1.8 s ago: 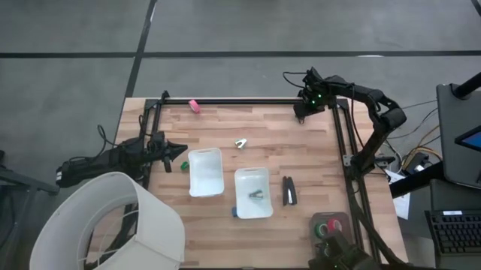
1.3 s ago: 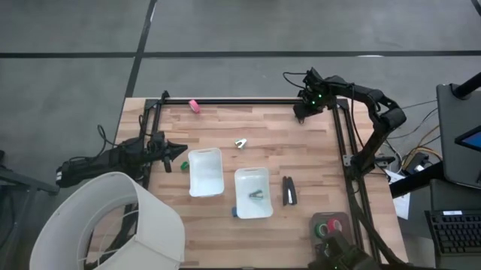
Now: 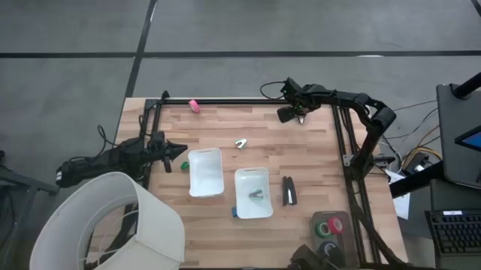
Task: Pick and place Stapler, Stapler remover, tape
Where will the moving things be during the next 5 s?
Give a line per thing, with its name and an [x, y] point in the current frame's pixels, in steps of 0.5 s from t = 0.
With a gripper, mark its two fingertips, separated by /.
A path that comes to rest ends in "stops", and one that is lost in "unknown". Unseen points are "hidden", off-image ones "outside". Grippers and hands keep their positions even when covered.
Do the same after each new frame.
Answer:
robot's right gripper: [291, 115]/[298, 112] [277, 117]/[284, 114] [287, 114]/[294, 113] [289, 118]/[296, 116] [295, 118]/[301, 116] [299, 118]/[308, 114] [300, 121]/[310, 117] [299, 123]/[308, 119] [302, 122]/[309, 118] [302, 117]/[312, 111] [299, 118]/[309, 112]

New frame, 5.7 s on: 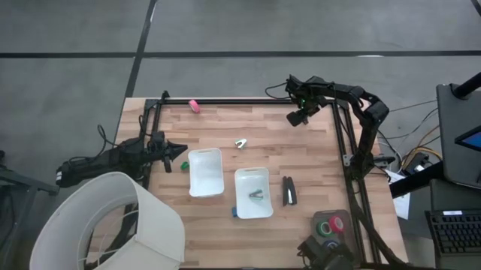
silver staple remover: [304, 119] hidden [295, 112] hidden hidden [271, 119] [271, 119] hidden hidden hidden hidden
robot's right gripper: [303, 121]/[308, 117] [306, 121]/[307, 120] [295, 110]/[299, 107] [287, 116]/[297, 110] [288, 114]/[299, 107] [273, 116]/[282, 108] [267, 124]/[273, 116] [268, 124]/[273, 116] [268, 126]/[272, 119] [270, 122]/[270, 121] [269, 123]/[269, 123]

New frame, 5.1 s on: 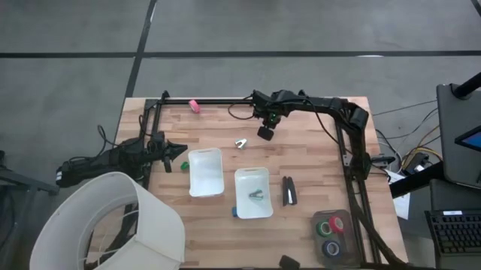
robot's right gripper: [268, 125]/[268, 124] [260, 146]/[260, 146] [254, 189]/[254, 189] [254, 199]/[254, 199] [255, 199]/[255, 199] [256, 201]/[256, 194] [241, 187]/[240, 177] [232, 151]/[233, 142] [239, 140]/[239, 133] stops

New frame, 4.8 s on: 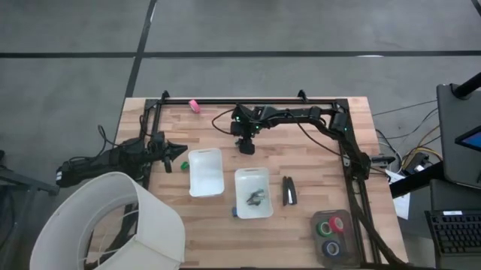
silver staple remover: [240, 143] [240, 143] [239, 144] [239, 146] hidden hidden hidden [253, 197] stops
robot's right gripper: [238, 143]/[238, 136] [238, 141]/[238, 138] [236, 141]/[236, 141] [237, 144]/[237, 144] [242, 175]/[242, 175] [249, 187]/[249, 187] [251, 189]/[251, 189] [253, 191]/[253, 186] [254, 189]/[254, 188] [274, 179]/[274, 179] [296, 171]/[296, 171]

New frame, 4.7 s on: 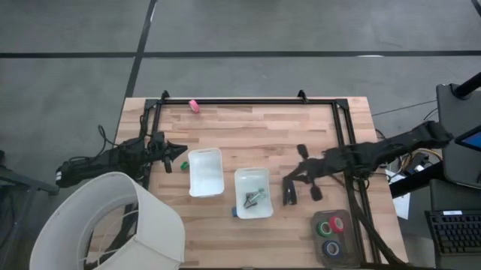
robot's left gripper: [187, 148]/[187, 149] [187, 148]/[187, 149] [186, 142]/[187, 143] [174, 119]/[175, 119] [182, 118]/[186, 115] [183, 111]/[189, 105] [194, 106]/[202, 100] [197, 101]/[204, 95] [202, 102]/[202, 102] [205, 102]/[207, 101] [200, 107]/[209, 107]
robot's right gripper: [284, 179]/[284, 179] [301, 171]/[301, 171] [306, 173]/[306, 173] [307, 169]/[306, 168] [304, 162]/[304, 162] [303, 163]/[303, 163] stops

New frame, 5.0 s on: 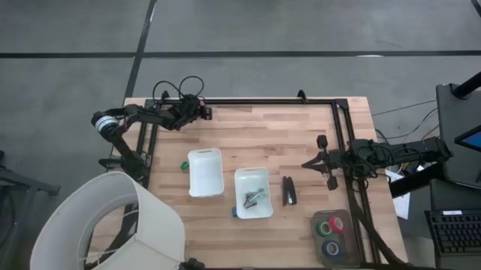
pink tape roll: hidden hidden hidden hidden [230, 122] [249, 158] [263, 177] [272, 180] [275, 179] [277, 178] [280, 177]
robot's left gripper: [200, 107]/[209, 107] [197, 109]/[206, 111] [198, 109]/[205, 110] [209, 110]/[211, 111] [238, 122]/[239, 123] [255, 160]/[255, 163] [269, 183]/[268, 187] [280, 185]/[280, 189] [282, 180]/[281, 183] stops
robot's right gripper: [302, 166]/[302, 166] [302, 166]/[302, 166] [300, 167]/[300, 167] [299, 167]/[299, 167] [298, 167]/[298, 167] [289, 169]/[289, 167] [281, 171]/[280, 163] [281, 173]/[279, 163] [279, 176]/[277, 166] [275, 174]/[274, 169] [277, 172]/[277, 170]

